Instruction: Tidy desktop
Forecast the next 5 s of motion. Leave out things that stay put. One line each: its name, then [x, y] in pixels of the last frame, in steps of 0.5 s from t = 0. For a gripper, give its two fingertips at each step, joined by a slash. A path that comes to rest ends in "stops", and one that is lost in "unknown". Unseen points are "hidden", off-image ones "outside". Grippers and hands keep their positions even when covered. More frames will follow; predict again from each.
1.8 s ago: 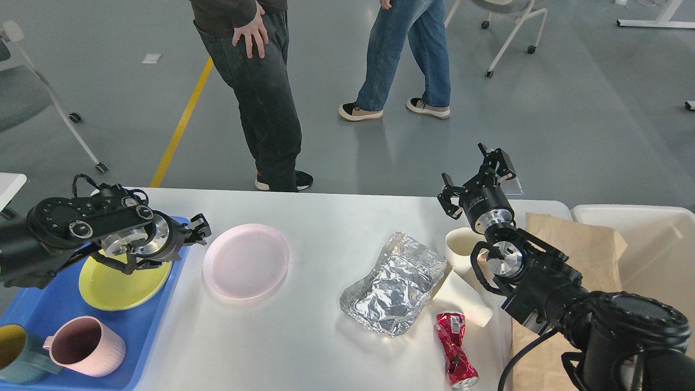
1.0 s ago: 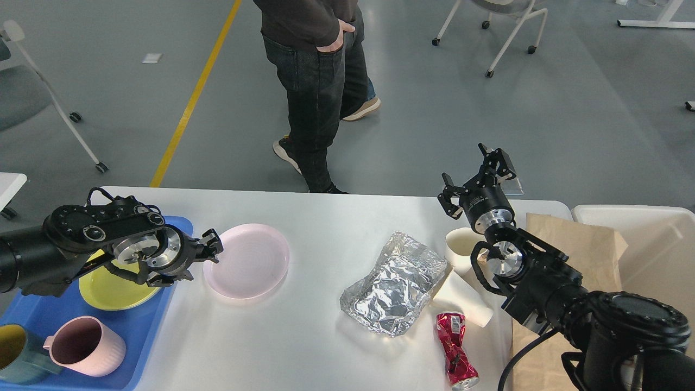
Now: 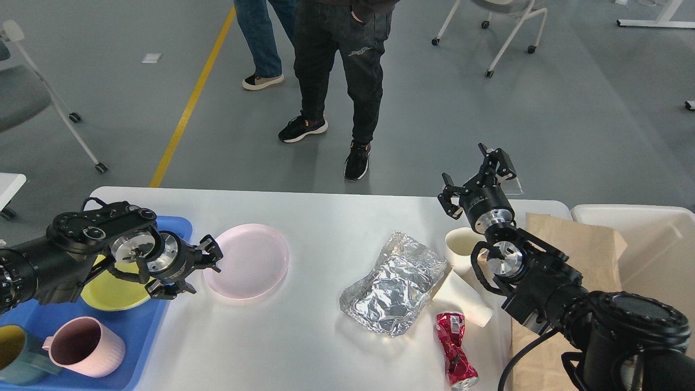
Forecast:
pink plate: [247, 263] [247, 263] [247, 263] [247, 263] [246, 263] [243, 266] [251, 277] [256, 274] [232, 249] [141, 246] [119, 260]
robot's left gripper: [213, 270]/[190, 288] [219, 281]/[196, 298] [215, 276]/[193, 293] [221, 280]/[199, 296] [216, 289]/[203, 297] [212, 296]/[208, 298] [211, 301]/[211, 301] [216, 294]/[216, 294] [189, 268]/[189, 268] [99, 267]/[99, 267] [70, 291]/[70, 291]

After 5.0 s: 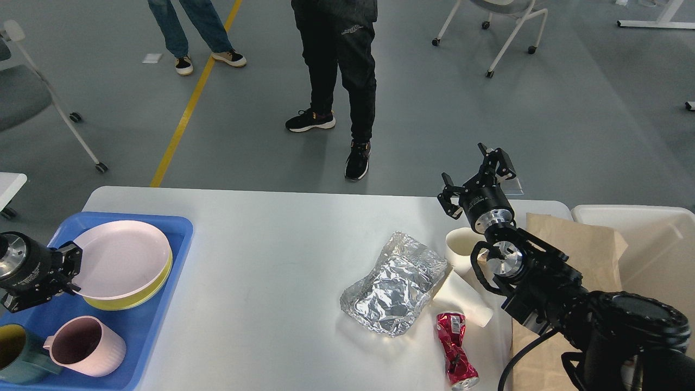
pink plate: [119, 260] [113, 265] [111, 274] [111, 273] [109, 266] [109, 262] [126, 262] stops
robot's left gripper: [69, 291]/[69, 291] [63, 298]/[63, 298] [66, 306]/[66, 306] [38, 305]/[38, 305] [59, 300]/[59, 300] [60, 295]/[60, 295] [88, 290]/[83, 295] [96, 272]/[63, 307] [112, 283]/[74, 316] [134, 228]/[96, 256] [139, 179]/[101, 205]

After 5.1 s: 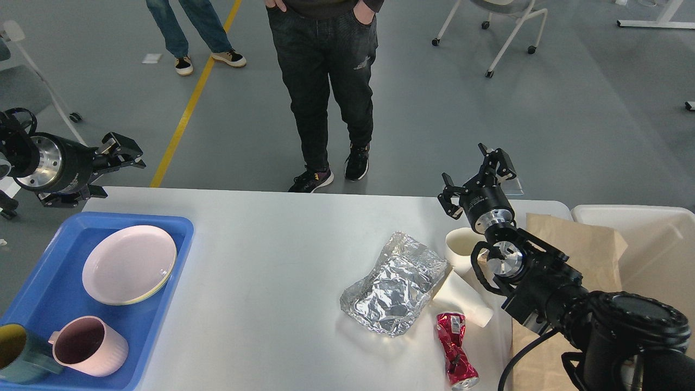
robot's left gripper: [138, 163]/[101, 190] [149, 153]/[125, 195] [148, 146]/[138, 196] [128, 159]/[115, 208] [123, 169]/[110, 218] [113, 105]/[137, 153] [119, 106]/[146, 151] [144, 100]/[172, 144] [160, 117]/[192, 152] [168, 138]/[198, 172] [176, 148]/[206, 180]

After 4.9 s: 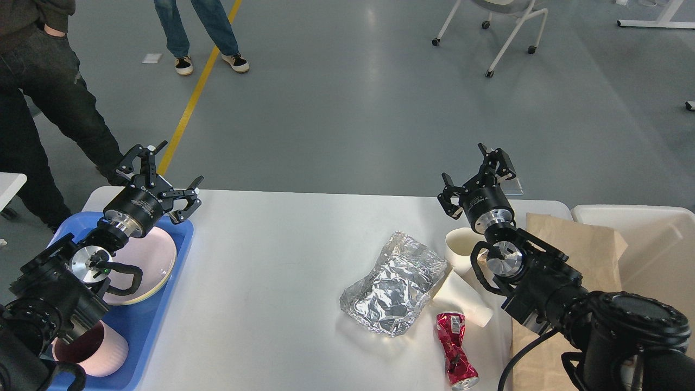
robot's left gripper: [172, 146]/[202, 178] [179, 149]/[209, 181] [176, 144]/[211, 172] [168, 141]/[206, 167] [155, 139]/[194, 165] [154, 140]/[193, 166] [152, 147]/[191, 172] [142, 142]/[184, 165] stops

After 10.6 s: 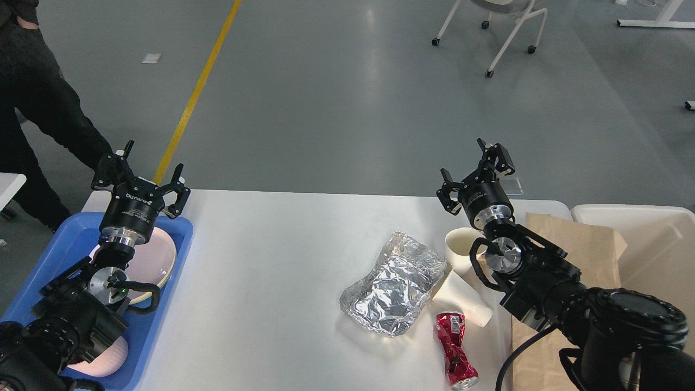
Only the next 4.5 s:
robot's right gripper: [475, 138]/[443, 166] [499, 128]/[467, 157] [535, 108]/[499, 139] outside outside [666, 191]/[658, 238] [667, 228]/[669, 275] outside outside outside

